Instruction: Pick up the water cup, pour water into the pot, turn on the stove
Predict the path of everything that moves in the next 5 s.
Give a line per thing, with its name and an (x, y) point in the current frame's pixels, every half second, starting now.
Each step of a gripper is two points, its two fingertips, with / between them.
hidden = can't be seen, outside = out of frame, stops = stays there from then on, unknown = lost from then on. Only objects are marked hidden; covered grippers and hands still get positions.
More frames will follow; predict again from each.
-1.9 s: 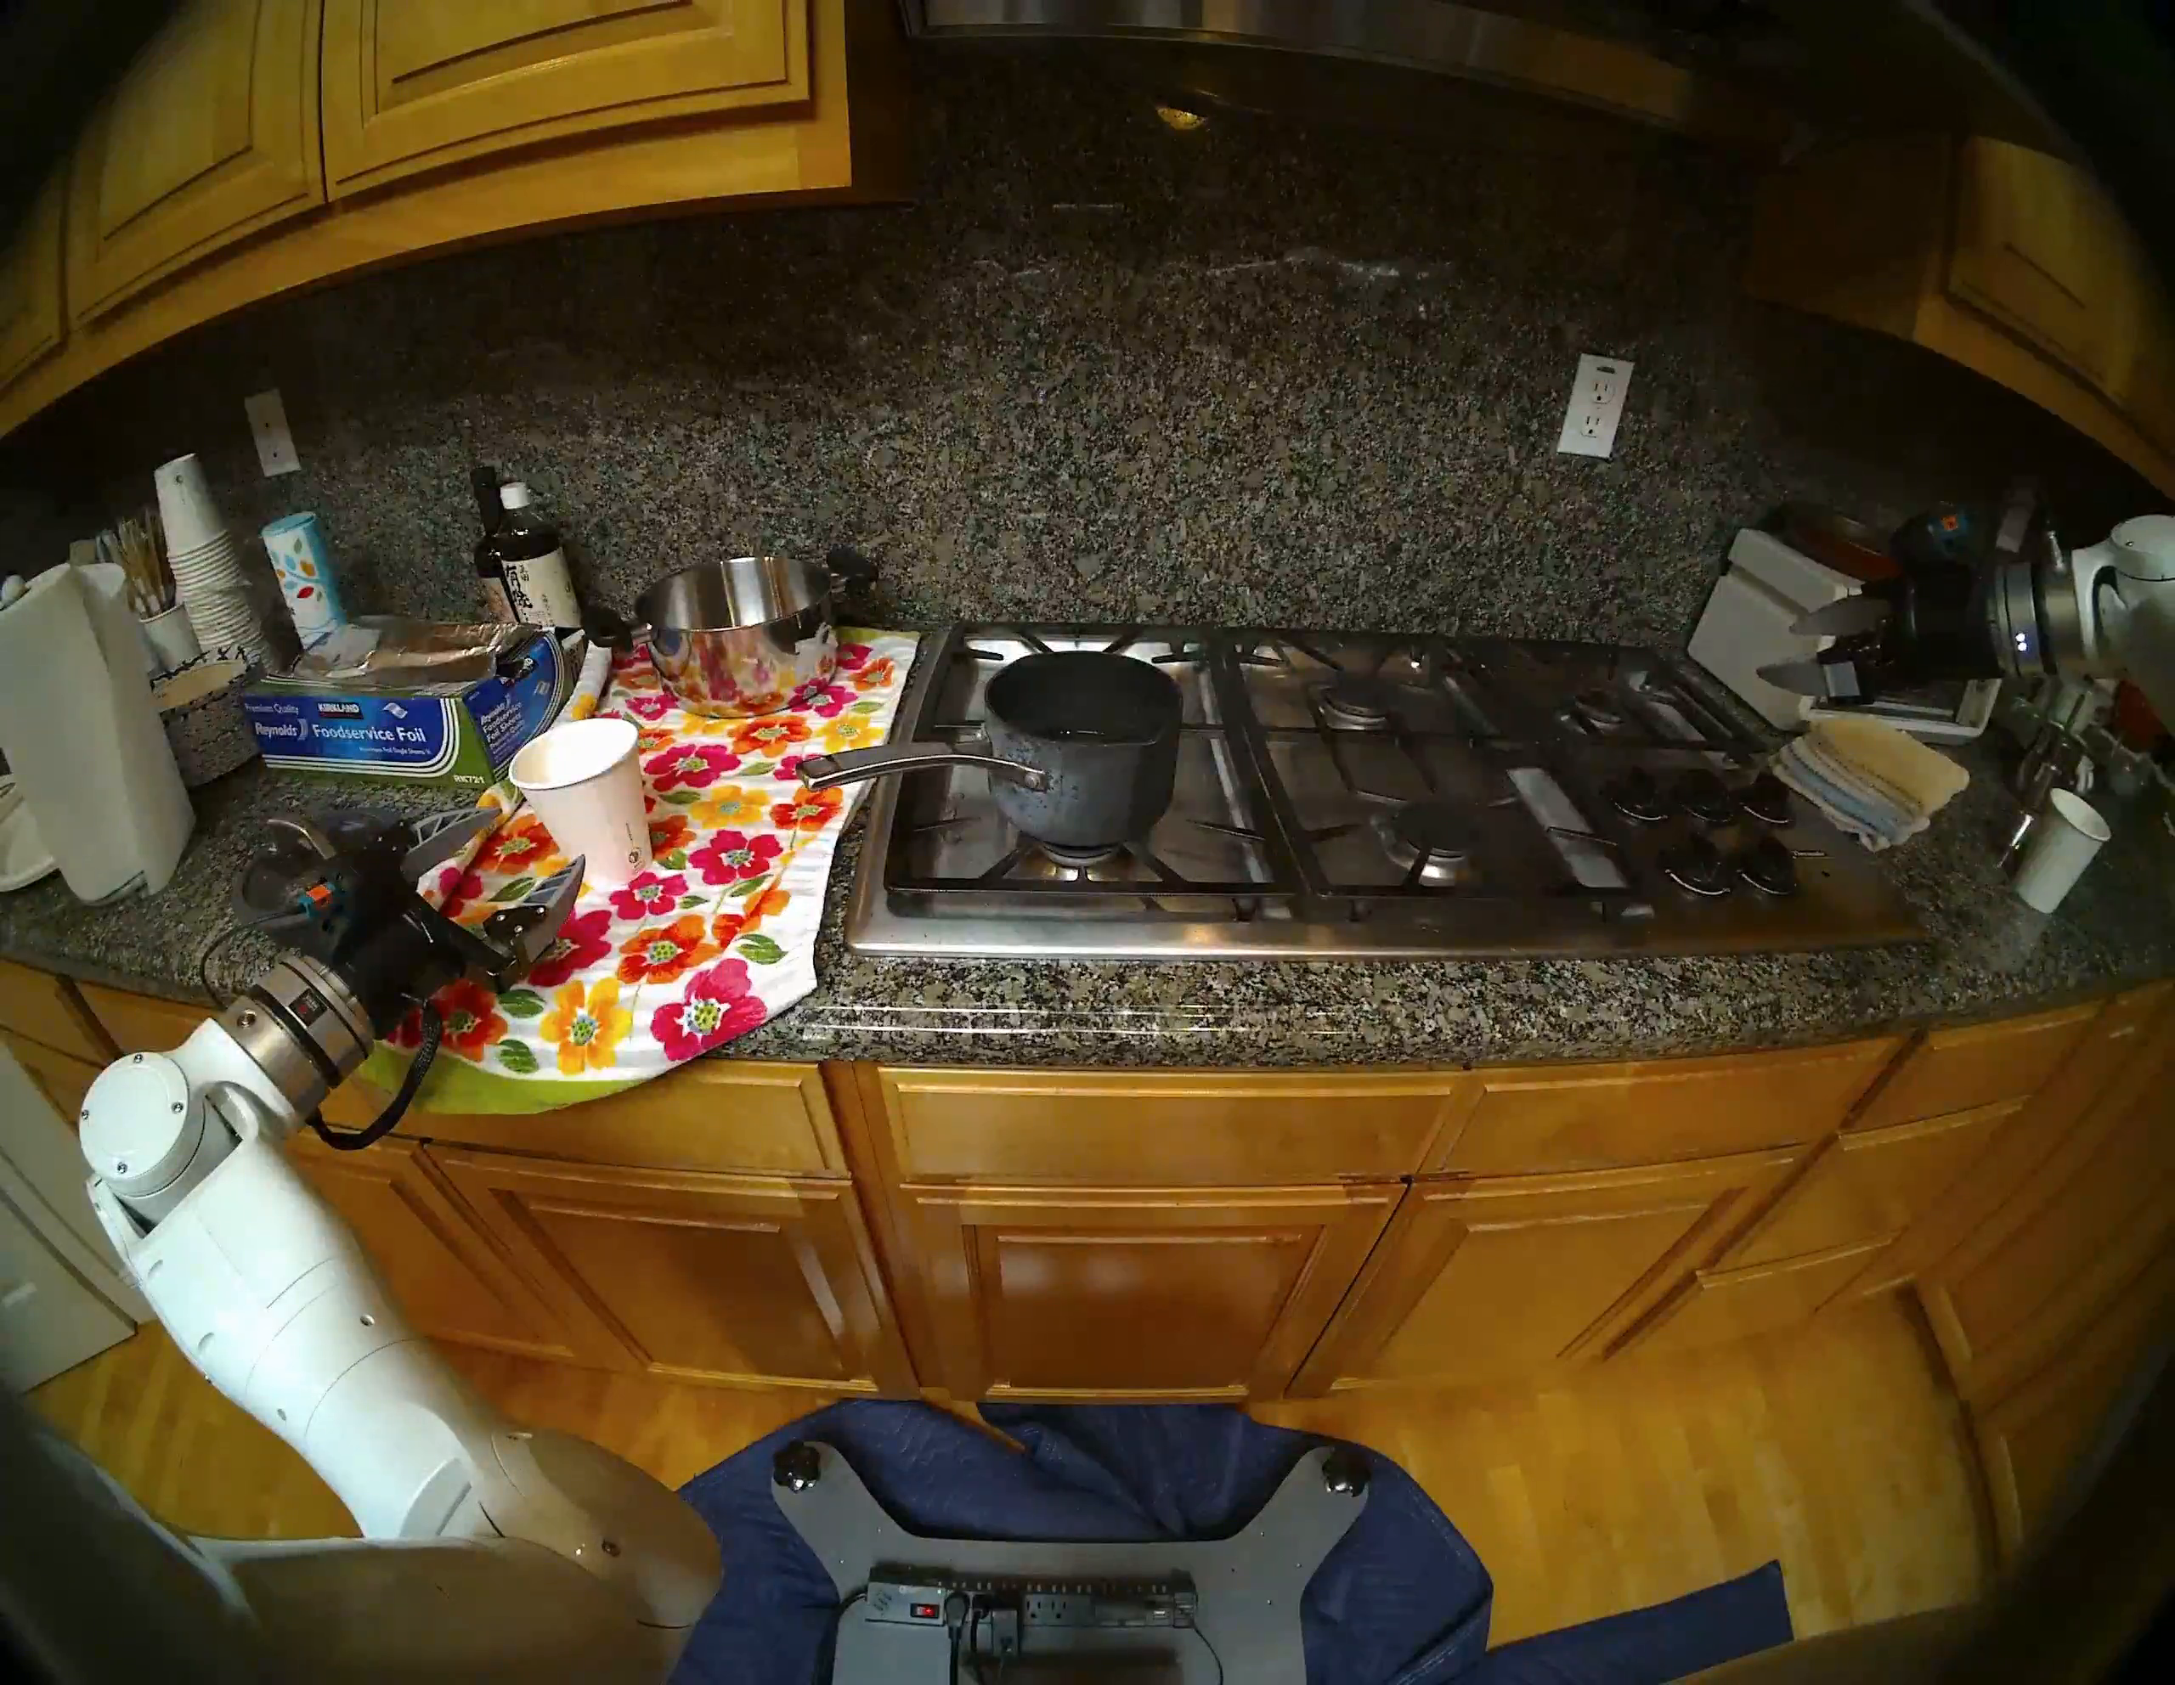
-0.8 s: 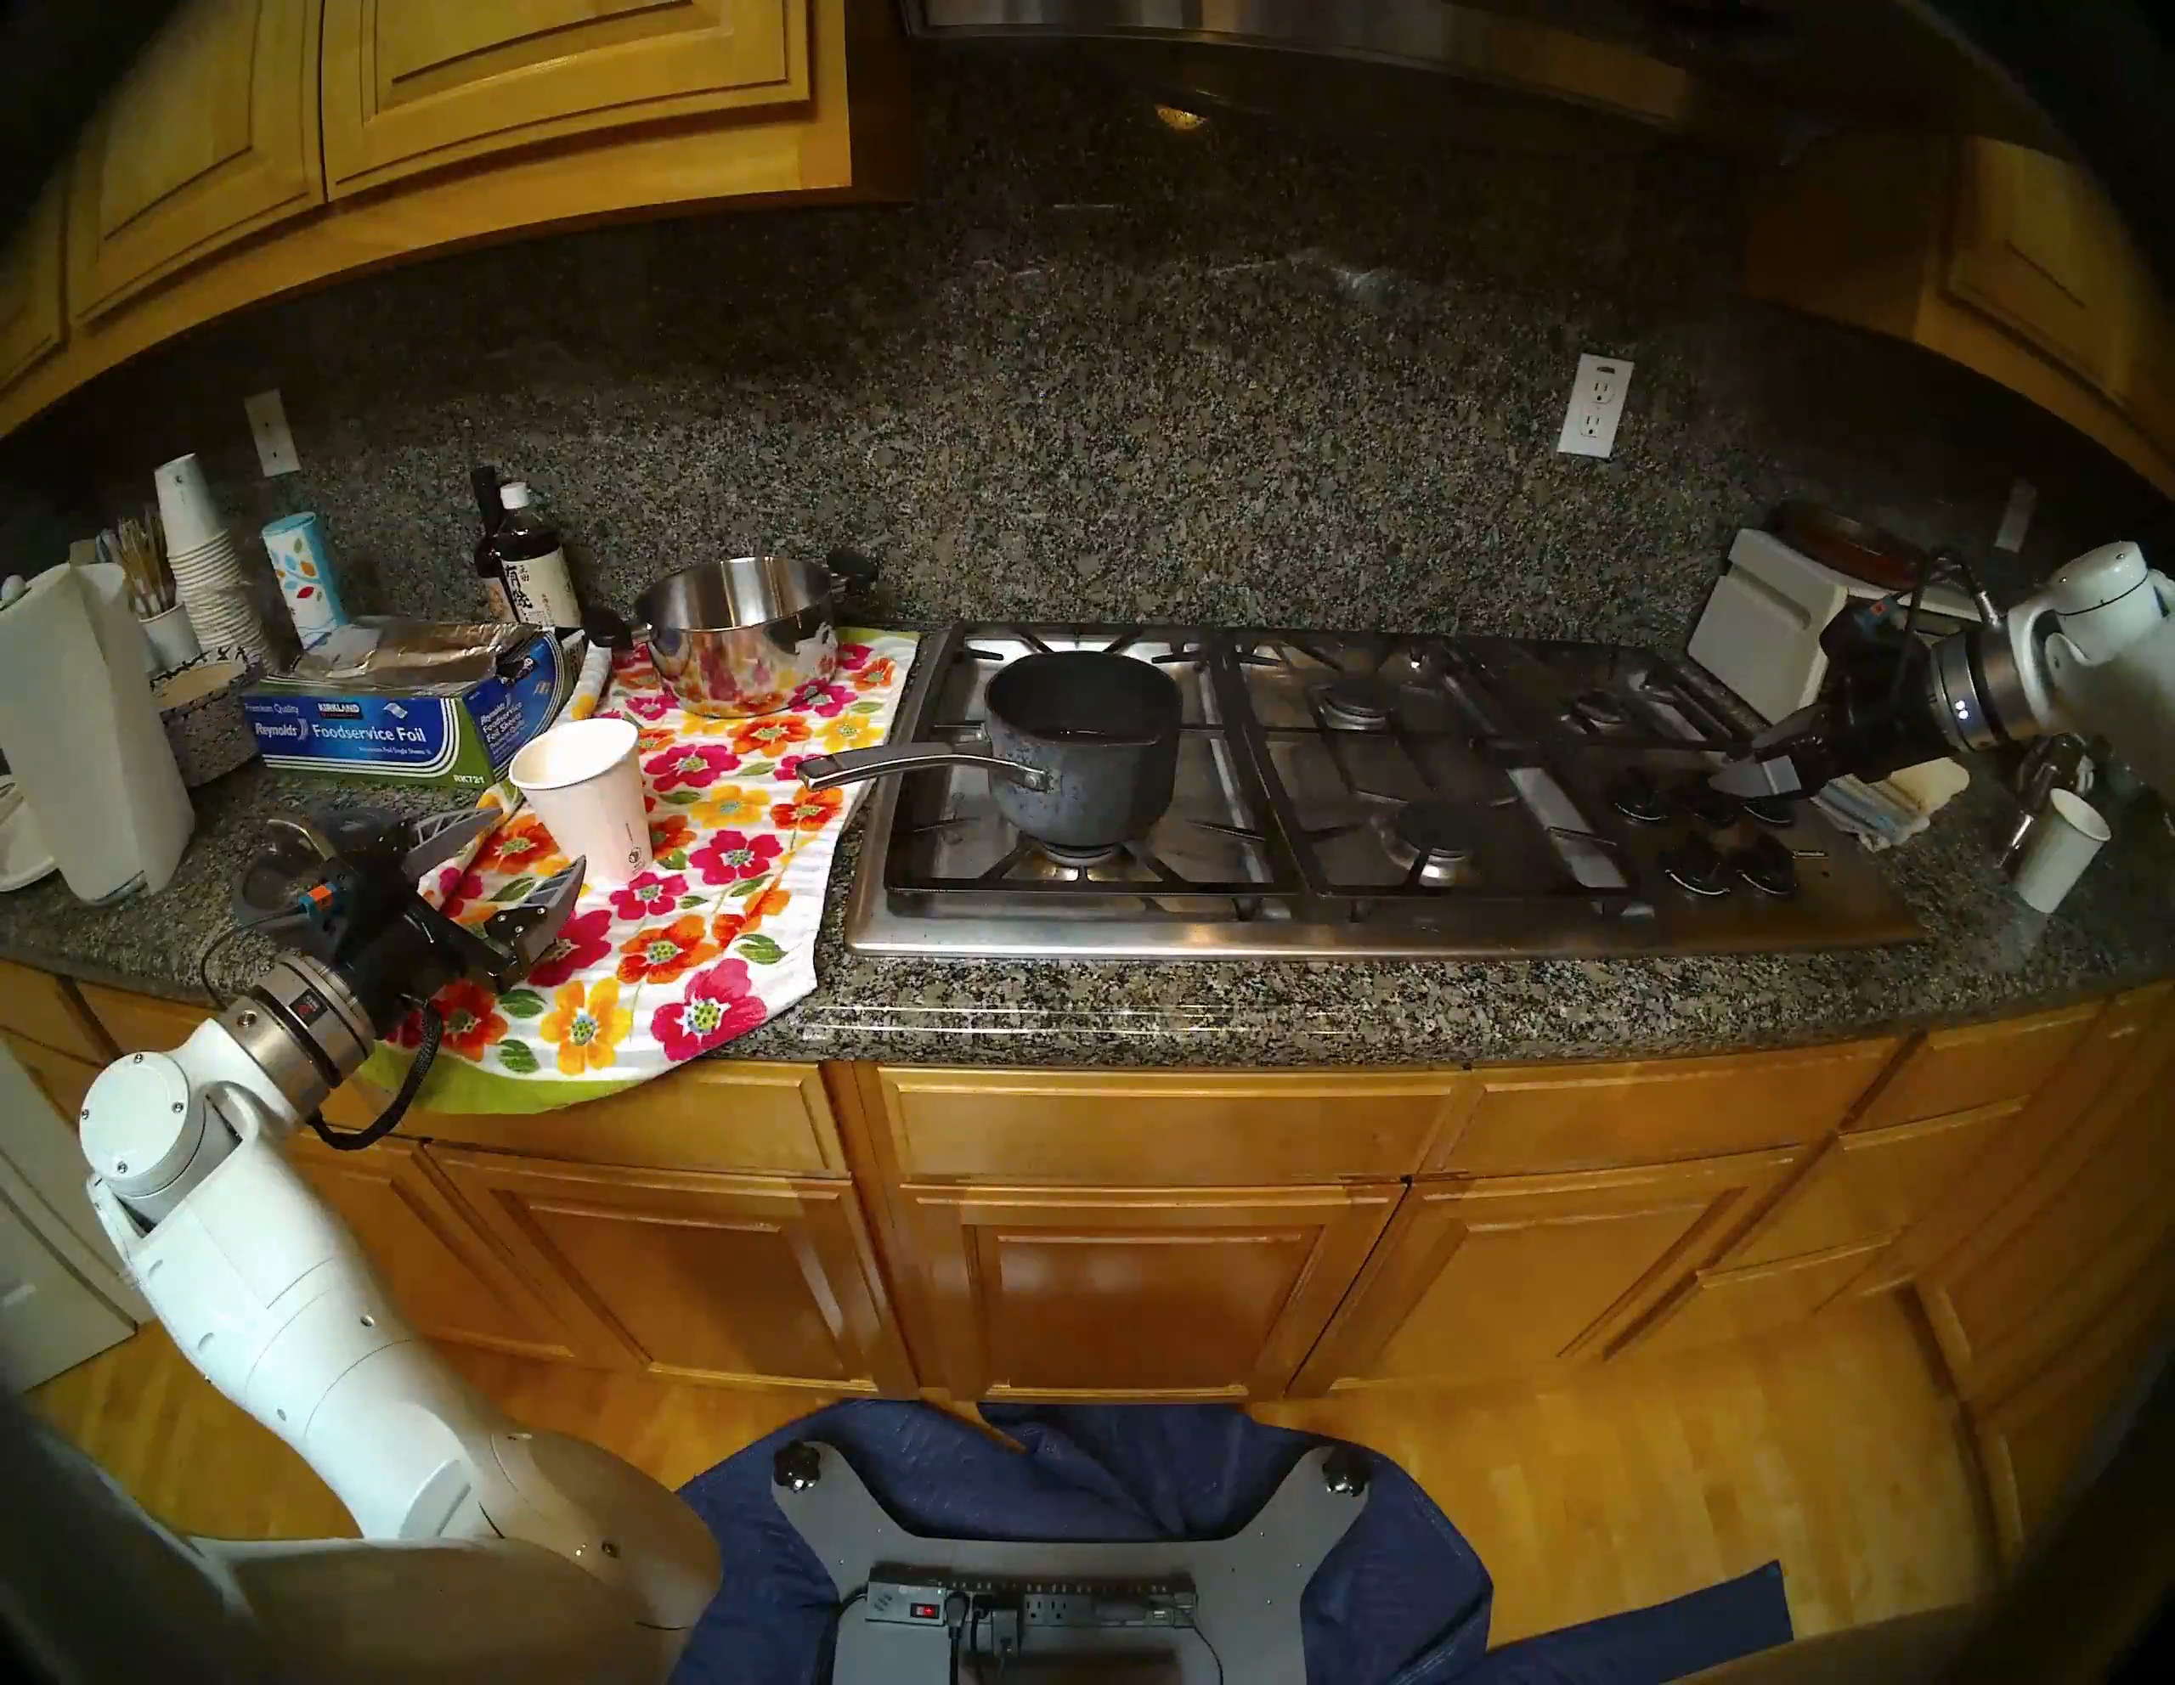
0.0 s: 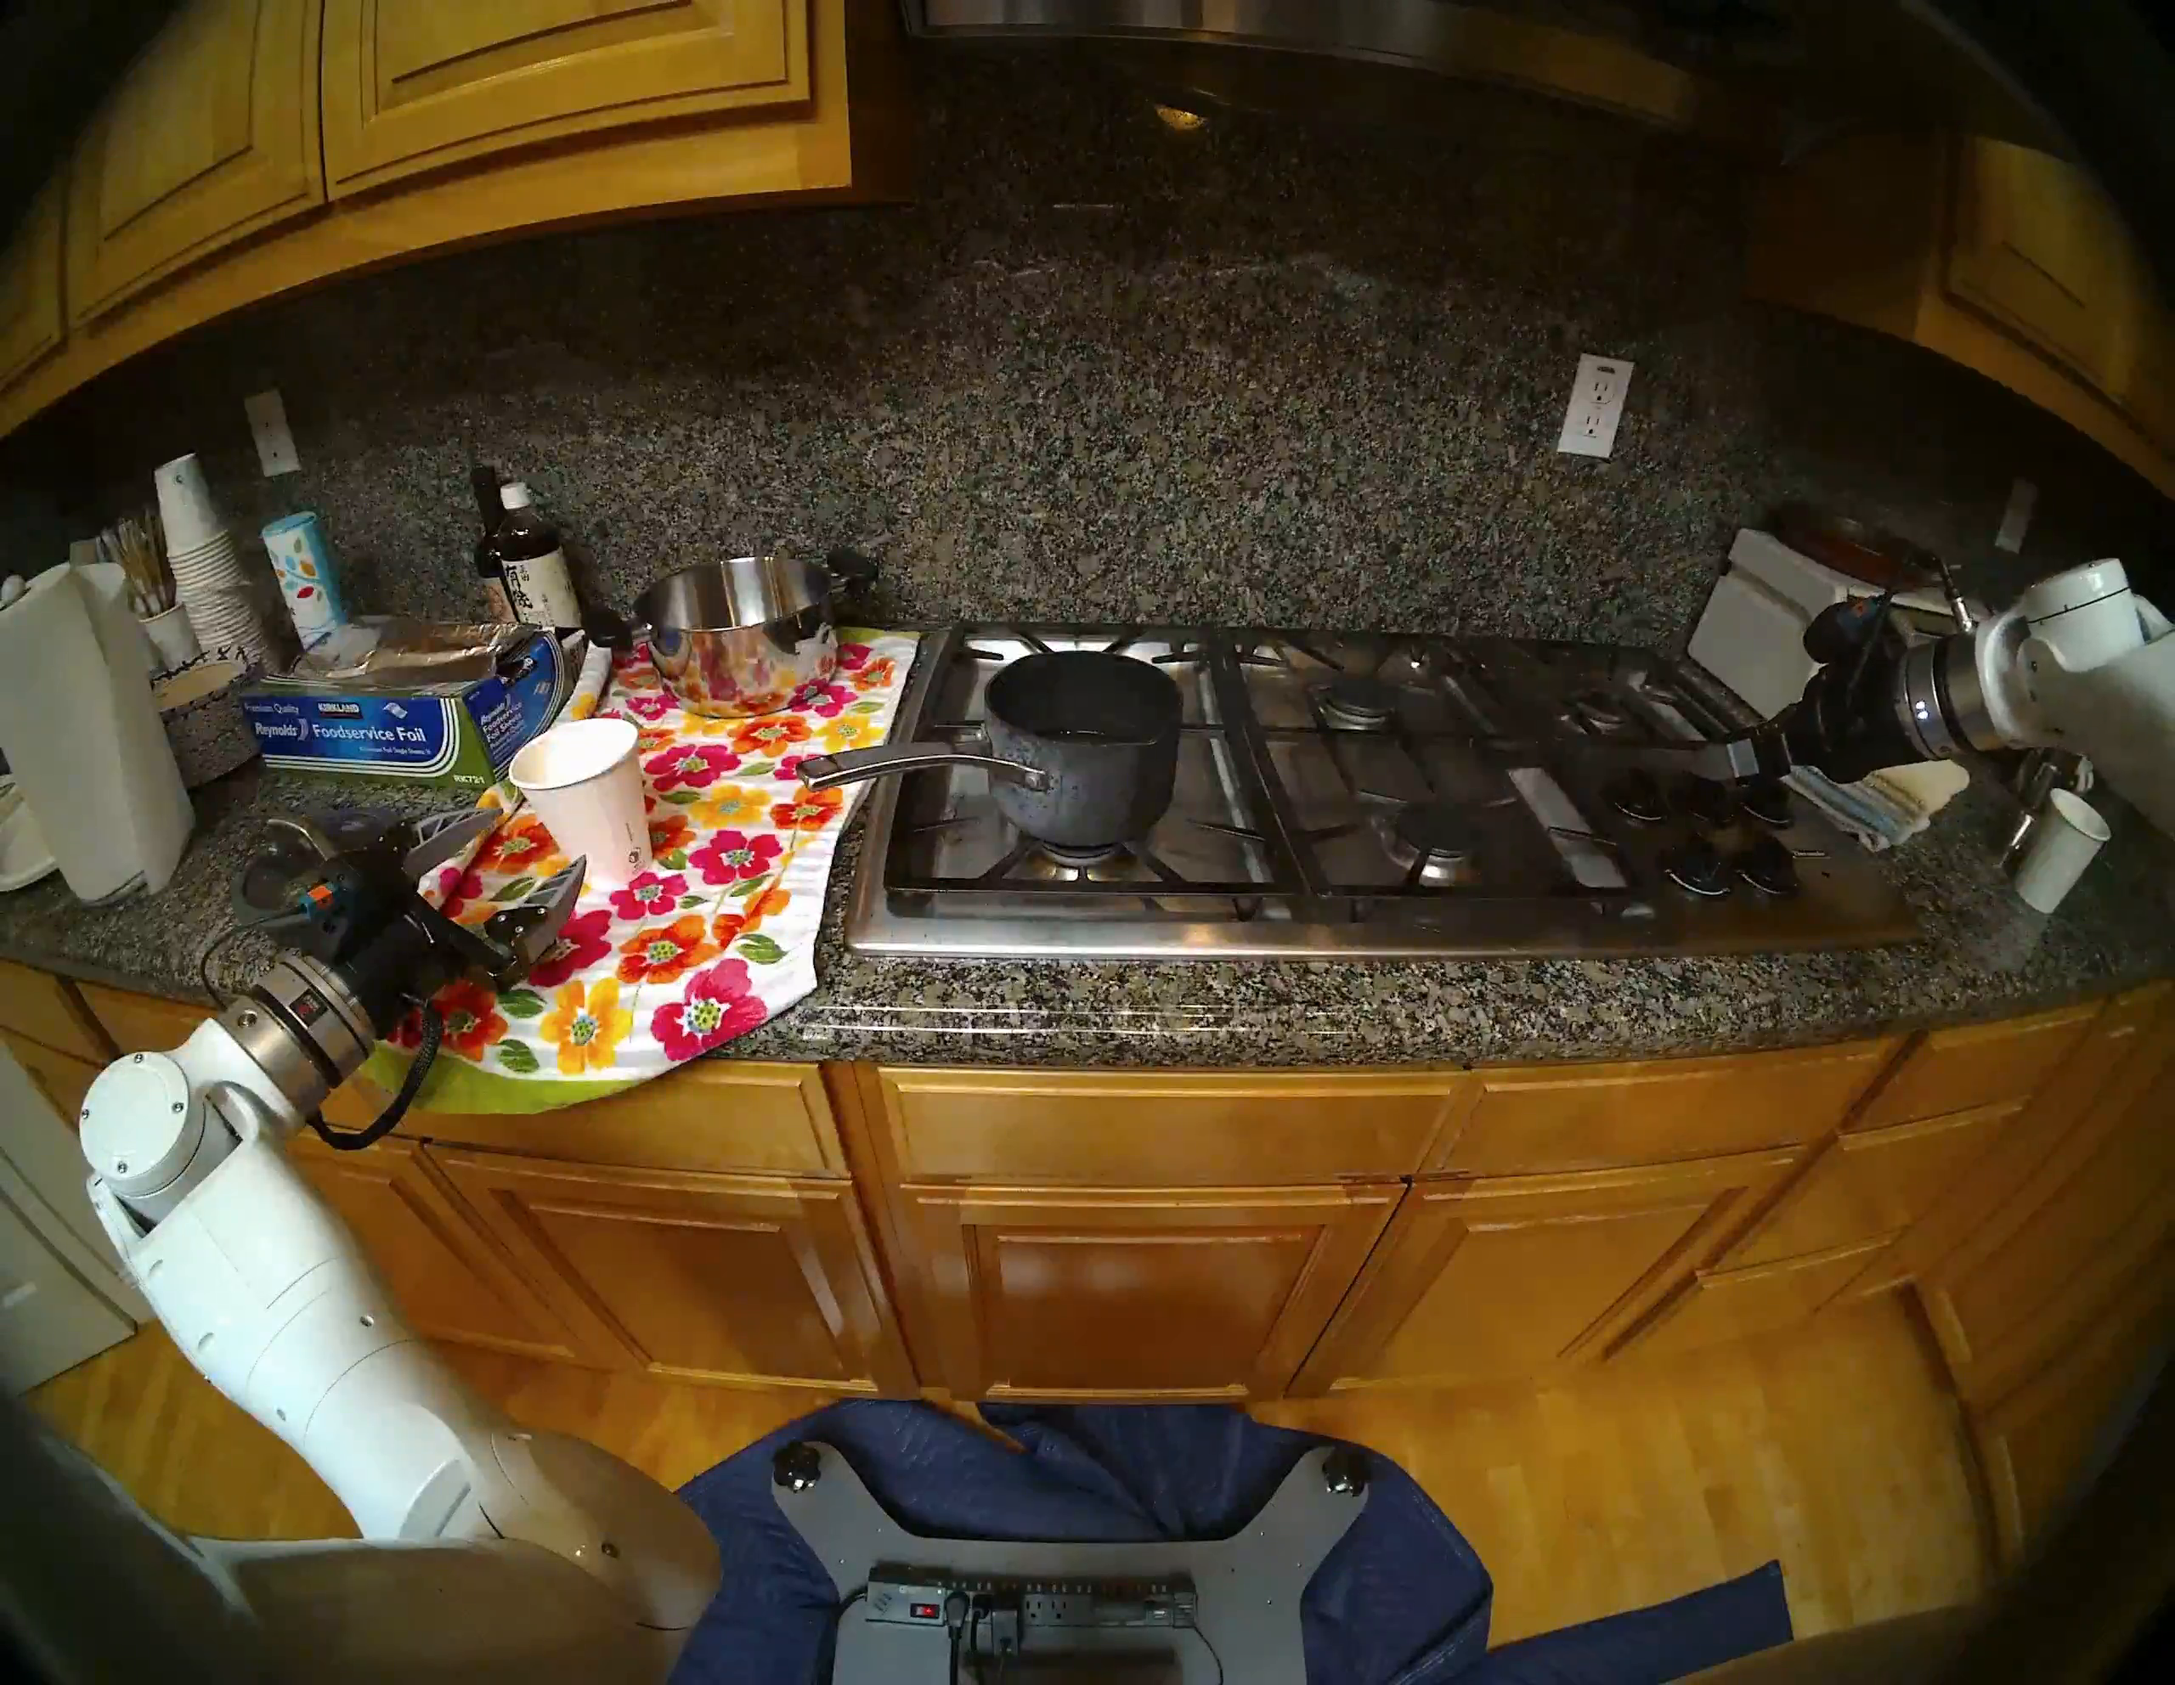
right gripper: (1689, 771)/(1709, 754) (1682, 785)/(1701, 768) (1675, 798)/(1692, 781) (1669, 825)/(1685, 806) (1669, 825)/(1682, 808) (1665, 822)/(1682, 805) (1662, 832)/(1679, 815) (1658, 842)/(1675, 825) (1689, 842)/(1703, 825) stops

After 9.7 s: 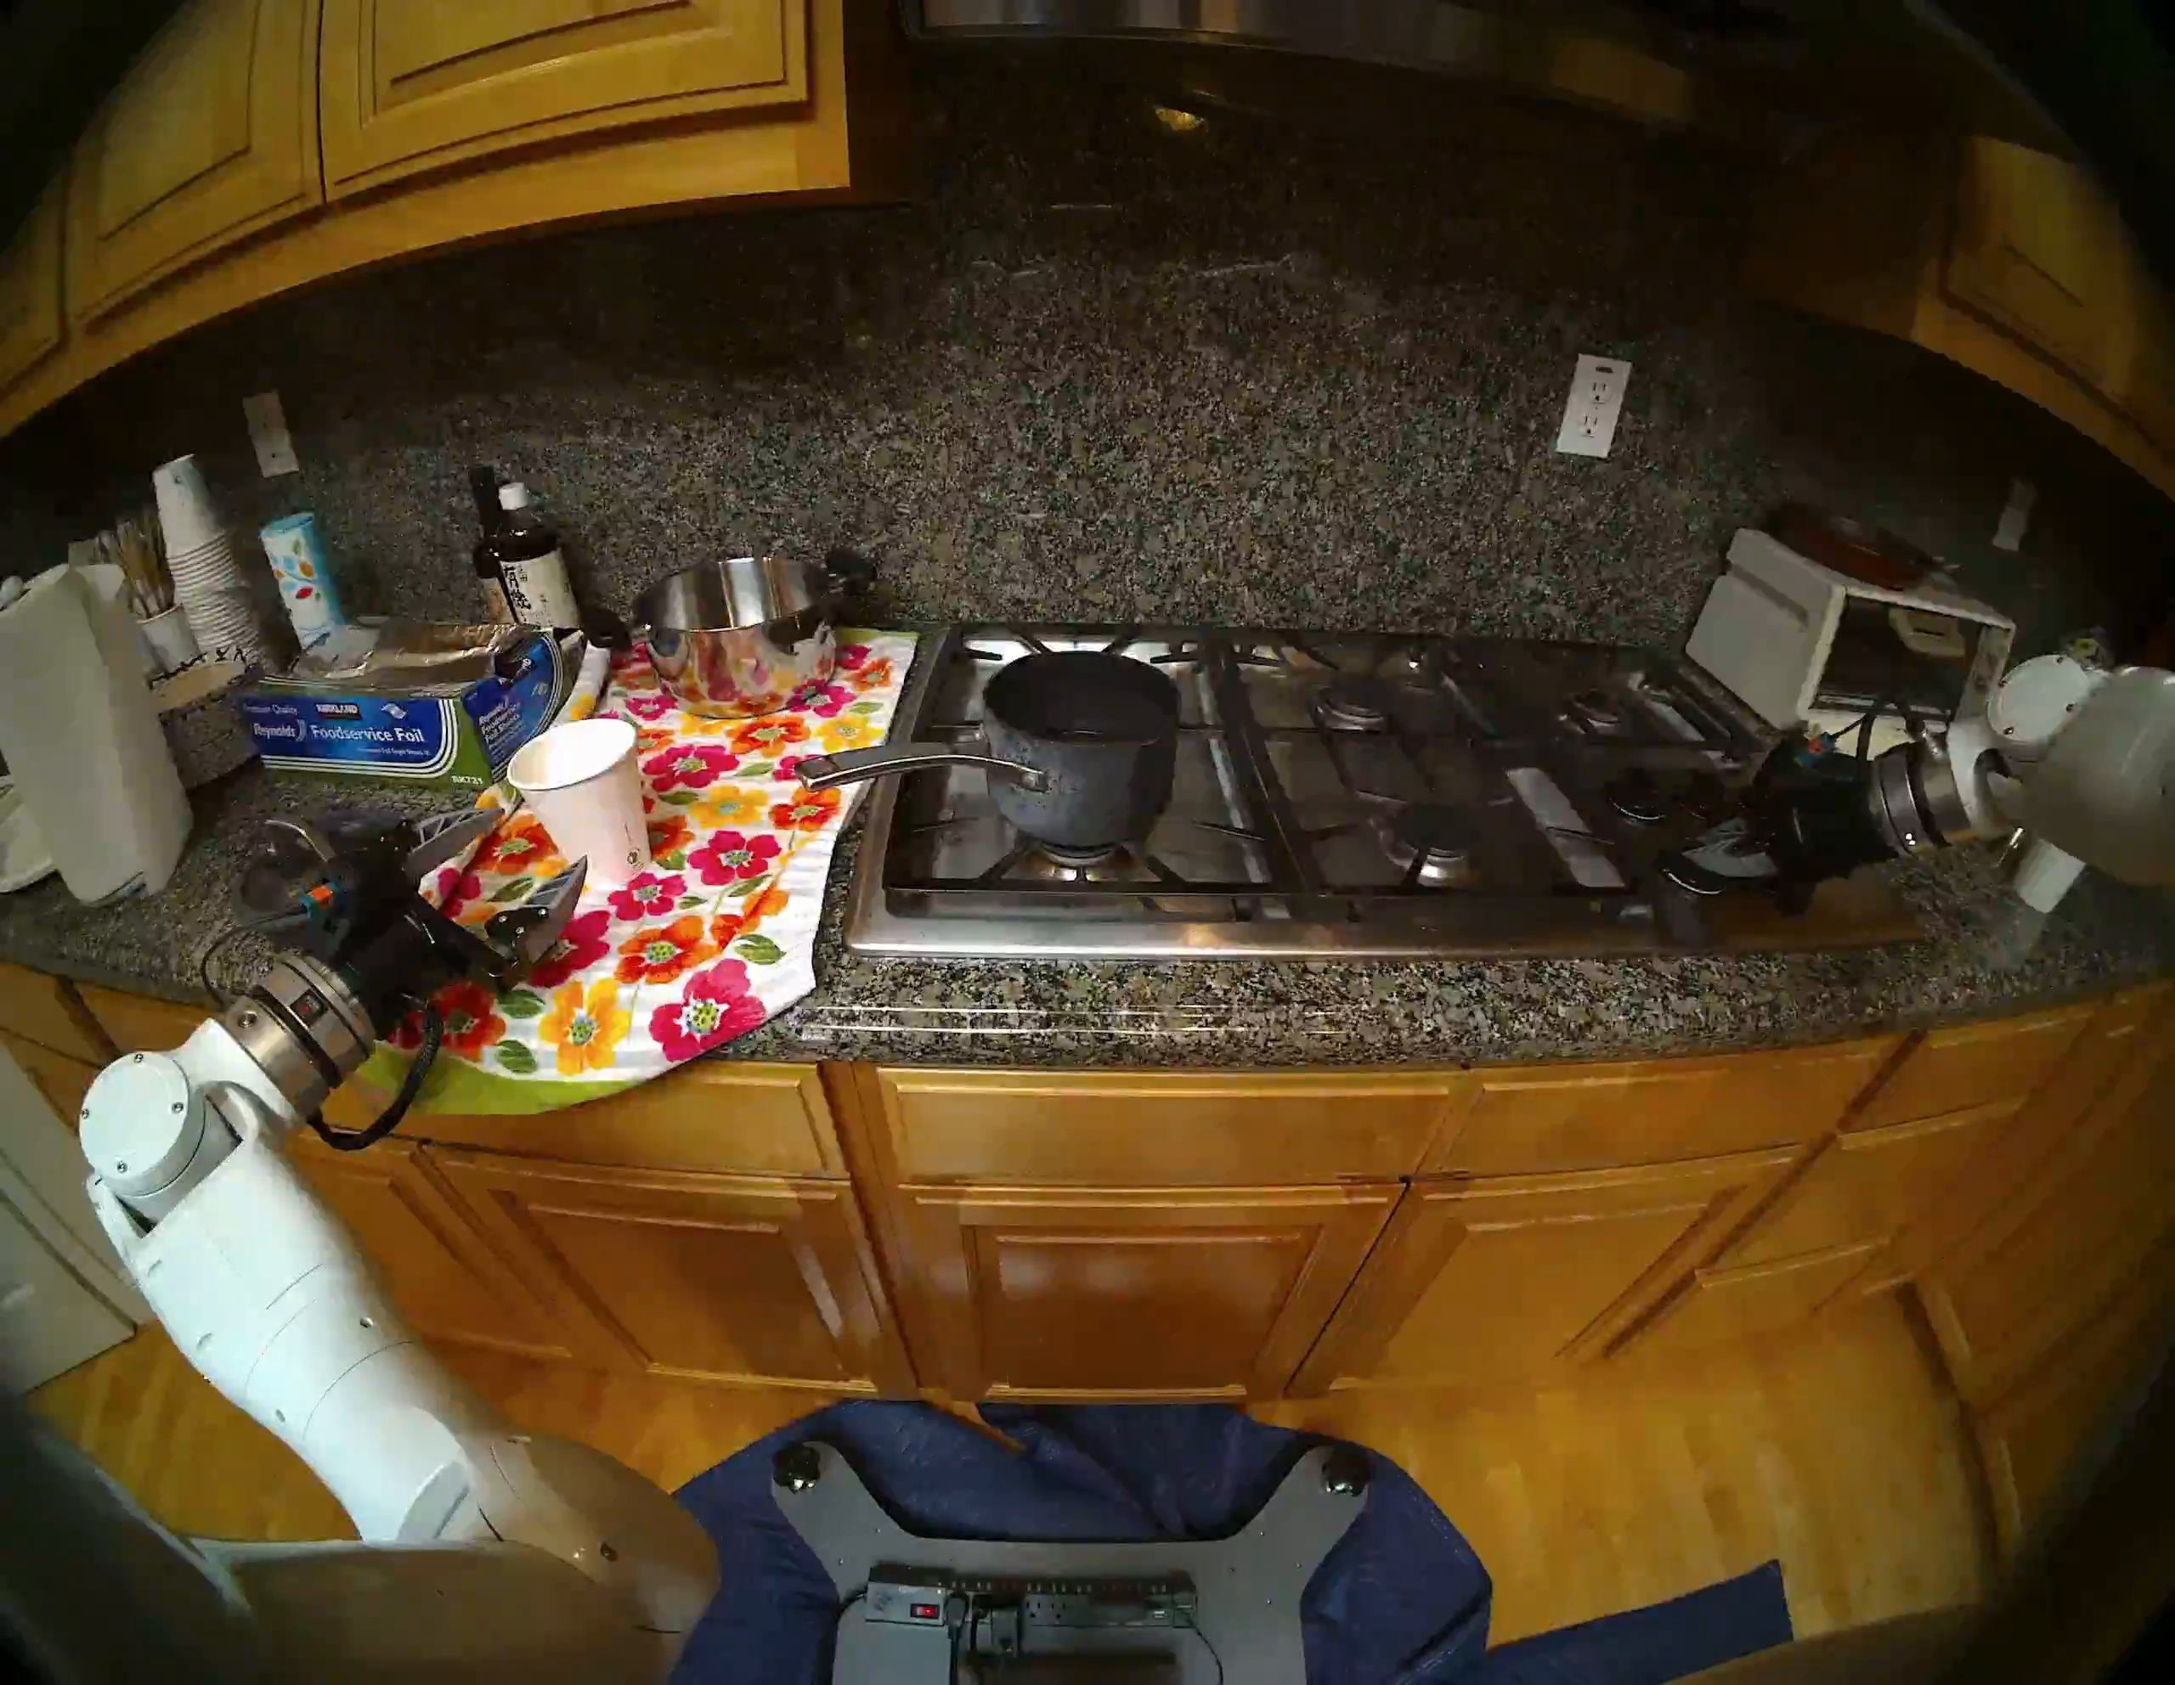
right gripper: (1679, 860)/(1692, 839) (1677, 861)/(1689, 843) (1677, 863)/(1686, 846) (1685, 864)/(1692, 846) (1689, 866)/(1696, 846) (1689, 866)/(1696, 846) (1689, 866)/(1696, 846) (1690, 866)/(1696, 846) (1692, 866)/(1697, 844) (1695, 866)/(1699, 843) (1752, 874)/(1763, 845)

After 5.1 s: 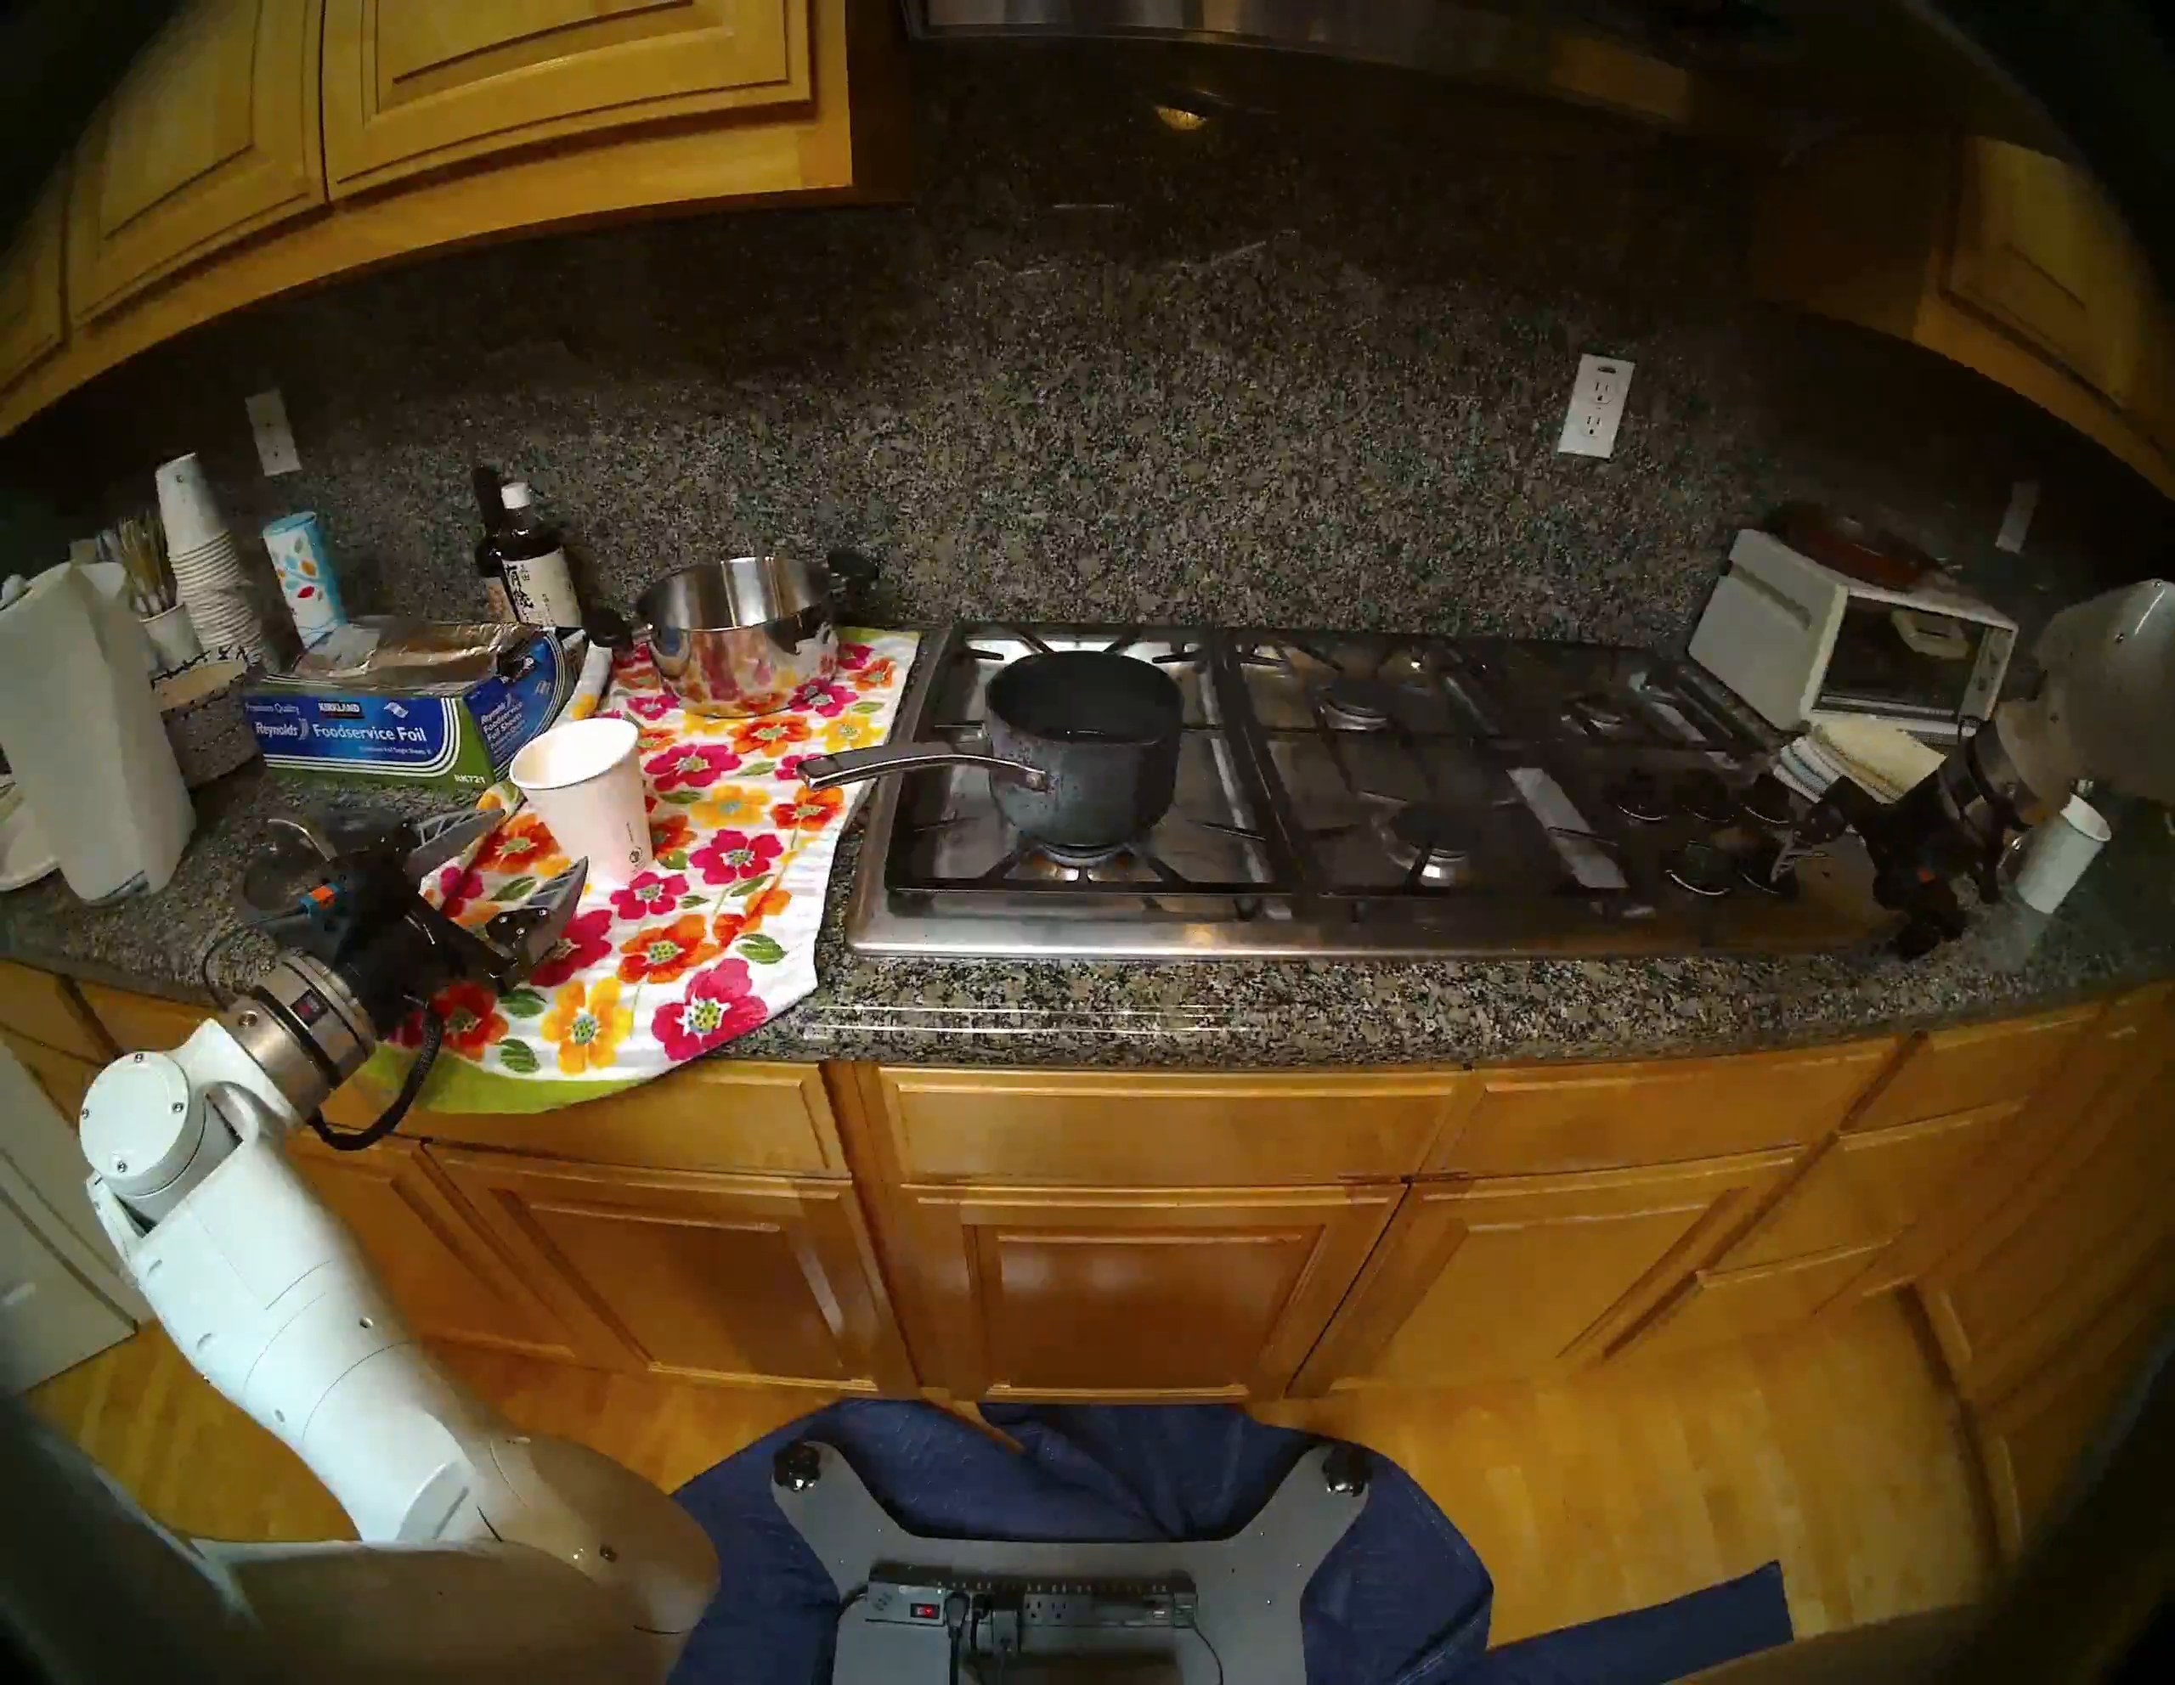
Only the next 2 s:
right gripper: (1771, 877)/(1784, 846) (1833, 810)/(1846, 782) (1866, 719)/(1881, 692) (1861, 611)/(1880, 586) (1855, 561)/(1876, 537)

